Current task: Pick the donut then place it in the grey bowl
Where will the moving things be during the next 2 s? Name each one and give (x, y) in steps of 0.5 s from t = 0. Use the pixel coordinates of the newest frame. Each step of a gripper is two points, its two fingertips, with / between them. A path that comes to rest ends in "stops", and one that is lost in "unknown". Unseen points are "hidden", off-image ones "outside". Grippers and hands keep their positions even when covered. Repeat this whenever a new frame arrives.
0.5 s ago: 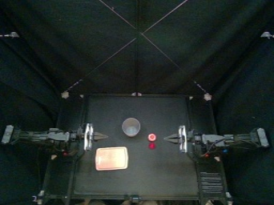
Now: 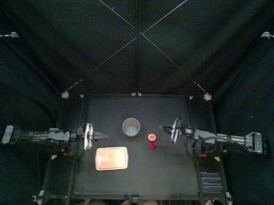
right gripper: (159, 126)/(158, 127) (158, 121)/(154, 130) (158, 122)/(153, 134) (152, 120)/(148, 132) (148, 119)/(146, 132)

